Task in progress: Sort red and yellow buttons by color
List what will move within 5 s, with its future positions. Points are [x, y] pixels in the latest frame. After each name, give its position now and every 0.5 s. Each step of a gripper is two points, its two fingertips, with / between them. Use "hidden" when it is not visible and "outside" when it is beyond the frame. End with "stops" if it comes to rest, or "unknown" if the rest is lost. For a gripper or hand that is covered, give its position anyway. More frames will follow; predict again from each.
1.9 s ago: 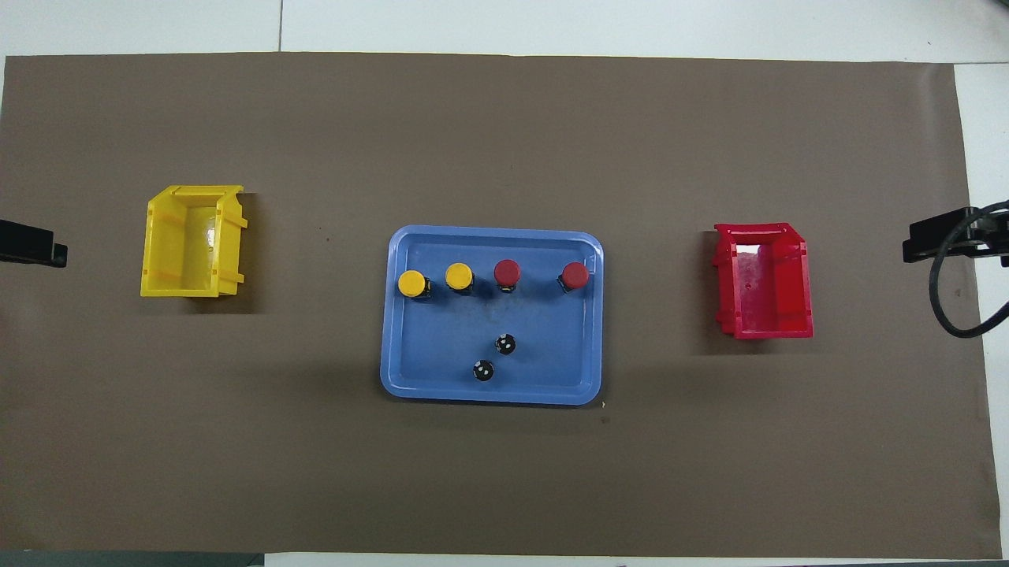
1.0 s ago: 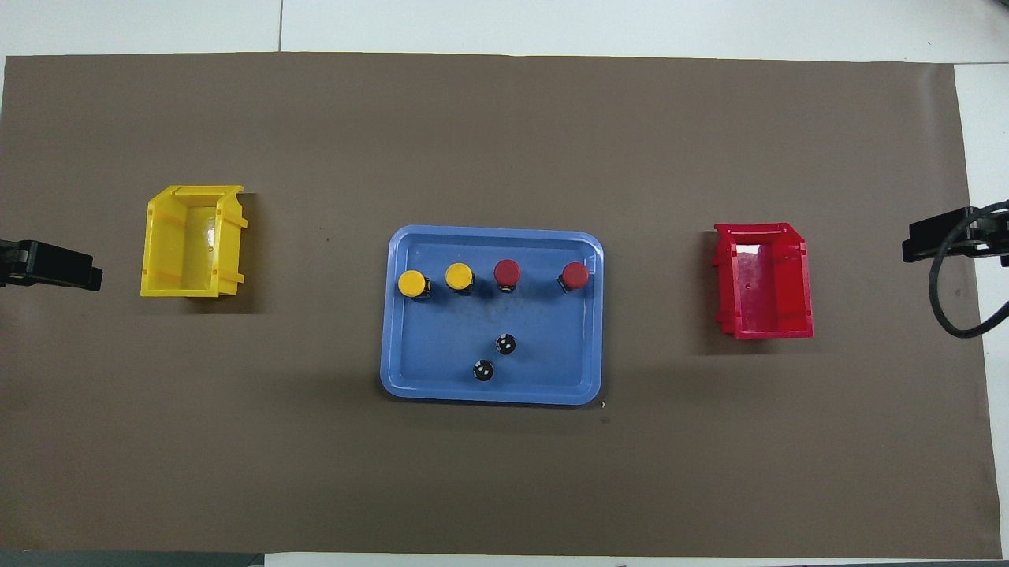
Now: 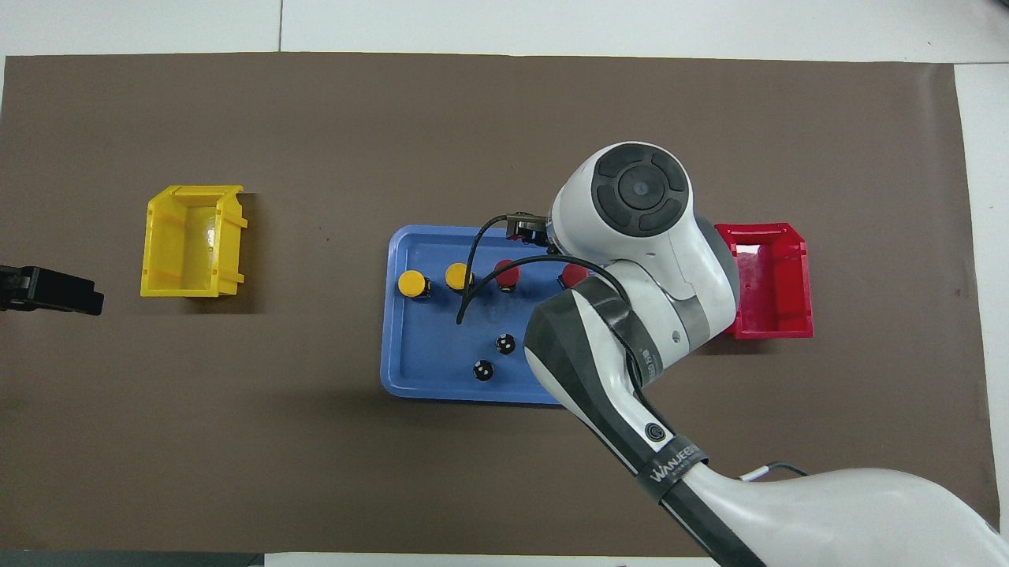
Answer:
red button: [572, 277] hidden hidden hidden hidden hidden hidden [766, 315] [766, 315] hidden [766, 315]
yellow button: [413, 285] [413, 285] [413, 285] [413, 285] [413, 285] [413, 285] [413, 285] [413, 285] [413, 285] [287, 254] [176, 239]
robot's left gripper: [90, 302]/[2, 299] [85, 295]/outside [80, 296]/outside [81, 291]/outside [146, 268]/[60, 266] [388, 248]/[324, 254] [428, 267]/[378, 272] [434, 278]/[386, 282] [423, 277]/[398, 282] [319, 249]/[289, 253] [152, 224]/[122, 227]
robot's right gripper: [593, 244]/[531, 234] [607, 264]/[551, 260] [602, 273]/[557, 272] [590, 274]/[559, 274] [655, 224]/[625, 224] [822, 258]/[792, 260] [801, 289]/[775, 291] [787, 304]/[761, 306] [793, 297]/[754, 300] [726, 229]/[676, 231] [528, 250]/[485, 246]

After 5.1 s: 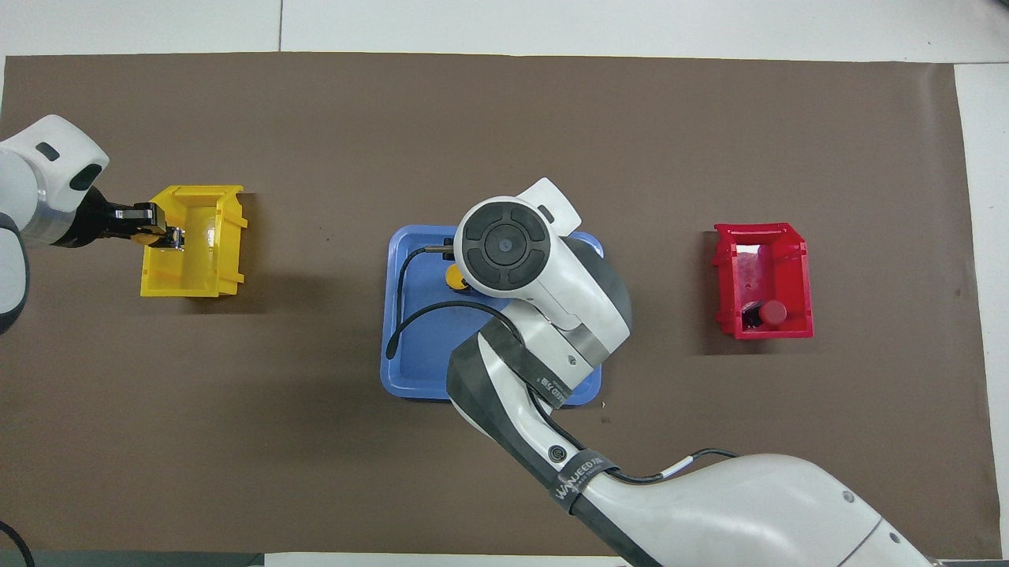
red button: hidden hidden hidden [676, 219] [770, 237] [779, 259] [766, 269] stops
yellow button: [159, 238] [181, 259] [187, 261] [188, 260] [188, 260] hidden [188, 260] [188, 260] hidden [188, 260] [188, 260]
yellow button: [459, 277] [459, 277] [459, 277] [459, 277] [459, 277] [459, 277] hidden hidden hidden [183, 205] [165, 207]
robot's left gripper: [157, 227]/[127, 229] [177, 250]/[151, 252] [190, 255]/[164, 257] [196, 254]/[160, 256] [263, 220]/[195, 229] [467, 274]/[406, 291] [478, 273]/[429, 288] [470, 264]/[445, 273] [373, 223]/[343, 229] [190, 194]/[159, 198] [165, 195]/[138, 203]
robot's right gripper: [522, 254]/[479, 251] [523, 266]/[483, 263] [520, 272]/[492, 270] [607, 223]/[578, 221] [817, 230]/[787, 230] [797, 256]/[770, 256] [780, 268]/[754, 268] [778, 268]/[750, 269] [805, 255]/[760, 257] [899, 244]/[821, 247] outside/[922, 268]

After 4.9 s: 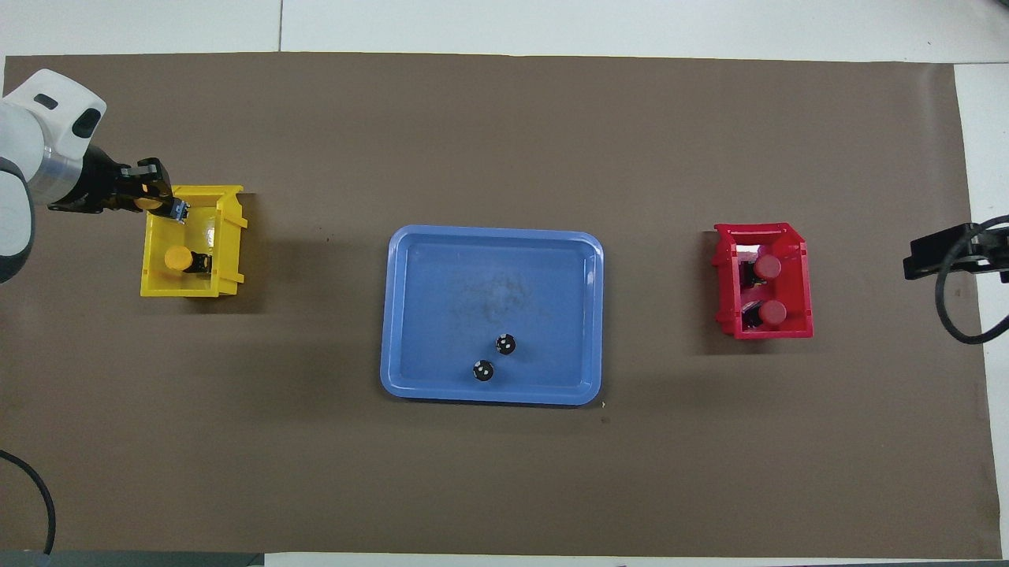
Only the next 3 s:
yellow button: [162, 206] [183, 213] [195, 216] stops
robot's left gripper: [164, 195]/[136, 202] [186, 202]/[161, 211] [199, 206]/[175, 215] [202, 199]/[168, 212] [183, 193]/[134, 201] [114, 223]/[31, 224] [76, 251]/outside

